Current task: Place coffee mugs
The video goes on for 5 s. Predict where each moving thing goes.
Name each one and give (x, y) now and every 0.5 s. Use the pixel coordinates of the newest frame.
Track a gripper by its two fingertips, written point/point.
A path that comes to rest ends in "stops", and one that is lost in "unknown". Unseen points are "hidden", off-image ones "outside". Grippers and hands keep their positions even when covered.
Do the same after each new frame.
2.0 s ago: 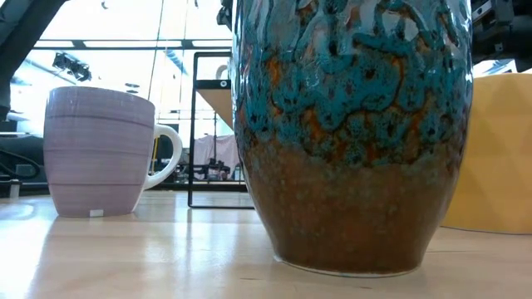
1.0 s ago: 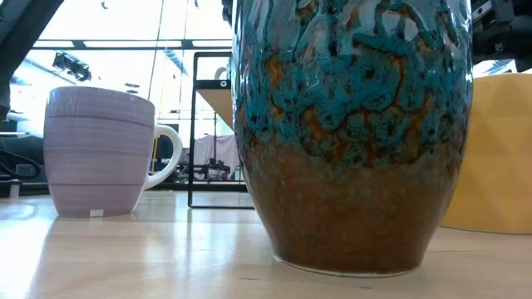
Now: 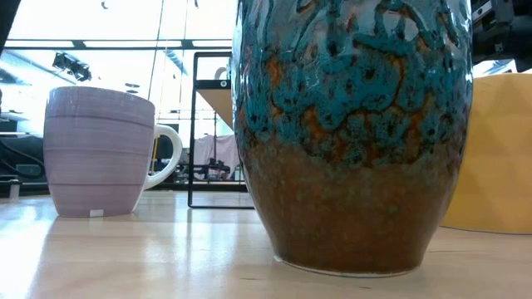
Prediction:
purple and white mug: (102, 152) (102, 152) (102, 152) (102, 152) (102, 151) (102, 150) (74, 147) (72, 149) (70, 149) (64, 149) (63, 148)
robot's left gripper: outside outside (143, 72)/(153, 64) (140, 106)/(150, 104) (140, 102)/(144, 101) (94, 94)/(94, 94) (44, 84)/(38, 83) (58, 56)/(42, 46) (113, 81)/(121, 79) (113, 94)/(133, 92) (84, 128)/(85, 126)
robot's right gripper: (387, 37)/(379, 46) (387, 35)/(379, 44) (386, 33)/(378, 42) (387, 35)/(379, 44) (388, 32)/(380, 42) (388, 31)/(379, 41) (388, 31)/(379, 41) (389, 28)/(380, 38) stops

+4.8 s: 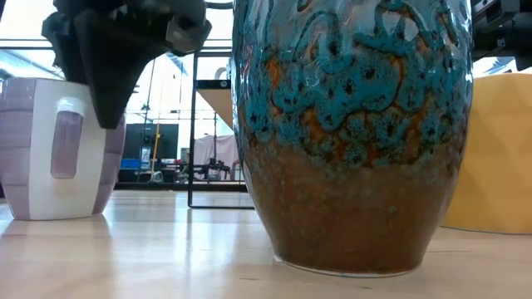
purple and white mug: (61, 149) (67, 148) (72, 148) (76, 149) (78, 149) (85, 149) (100, 149) (96, 145) (96, 145) (111, 99) (166, 32)
robot's left gripper: (92, 128)/(107, 130) (67, 125)/(25, 115) (68, 125)/(1, 113) (105, 83)/(65, 71) (123, 83)/(141, 77) (121, 124)/(131, 122) (69, 114)/(64, 112) (67, 114)/(50, 110) (74, 115)/(47, 108) (64, 104)/(63, 104) outside

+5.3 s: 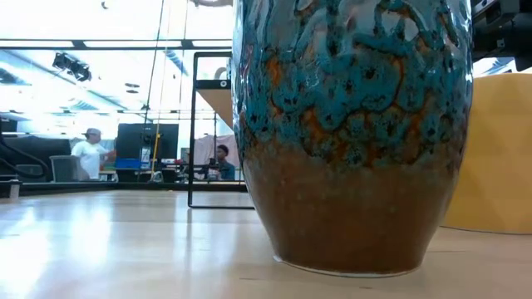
purple and white mug: (209, 0) (217, 16) (224, 32) (229, 46) (234, 49) (239, 53) stops
robot's left gripper: outside outside (223, 15)/(223, 14) (227, 29)/(227, 28) (231, 34)/(230, 29) (234, 36)/(233, 33) (234, 37)/(234, 34) (233, 35)/(233, 30) (235, 22)/(235, 16) outside outside
robot's right gripper: (389, 28)/(380, 38) (388, 29)/(380, 38) (387, 28)/(378, 38) (387, 29)/(378, 39) (387, 29)/(379, 39) (388, 30)/(379, 40) (388, 30)/(379, 40) (388, 30)/(379, 40) (388, 33)/(379, 43) (388, 39)/(380, 49) (375, 83)/(372, 87)

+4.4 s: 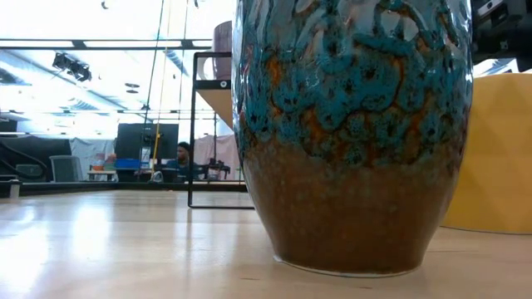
robot's left gripper: outside outside outside (166, 4)/outside (168, 4)/outside (168, 6)/outside (169, 7)/(168, 0) (169, 8)/(168, 1) (169, 9)/(168, 1) (171, 13)/(169, 5) (171, 15)/(170, 7)
robot's right gripper: (391, 33)/(381, 43) (378, 76)/(373, 81) (368, 103)/(370, 104) (377, 123)/(379, 123) (381, 145)/(381, 144) (385, 159)/(384, 158) (377, 127)/(376, 127) (356, 77)/(354, 77) (323, 80)/(322, 80) (309, 98)/(308, 98) (308, 98)/(307, 98)

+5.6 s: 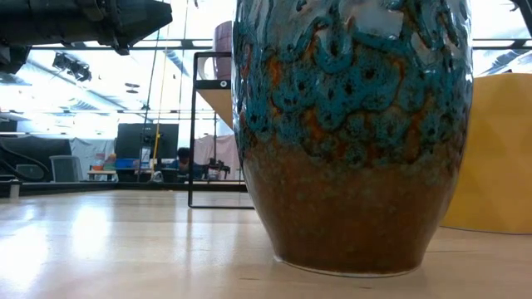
yellow faceted mug: (503, 154) (503, 154) (503, 154) (503, 154) (503, 154) (503, 154) (503, 154) (503, 154) (503, 154) (501, 152) (493, 141)
robot's right gripper: (309, 99)/(308, 99) (308, 97)/(306, 95) (308, 96)/(307, 93) (307, 95)/(308, 92) (308, 90)/(308, 85) (315, 55)/(316, 57) outside outside (525, 15)/(482, 54) outside/(493, 121) (503, 116)/(497, 117)

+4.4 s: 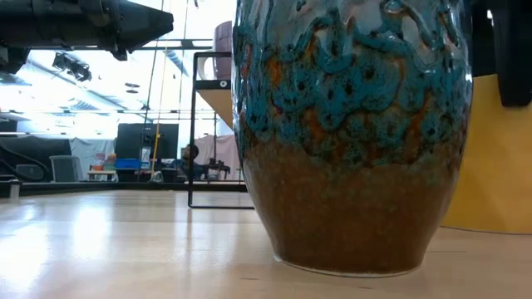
yellow faceted mug: (503, 154) (495, 143) (487, 133) (457, 61) hidden hidden hidden hidden hidden hidden hidden
robot's right gripper: outside/(489, 109) (512, 115)/(502, 117) (530, 112)/(521, 112) (464, 39)/(461, 41) (387, 52)/(387, 53) (321, 47)/(321, 48) (314, 78)/(315, 78) (310, 84)/(310, 85) (303, 80)/(304, 81) (303, 79)/(305, 80) (304, 55)/(306, 56)

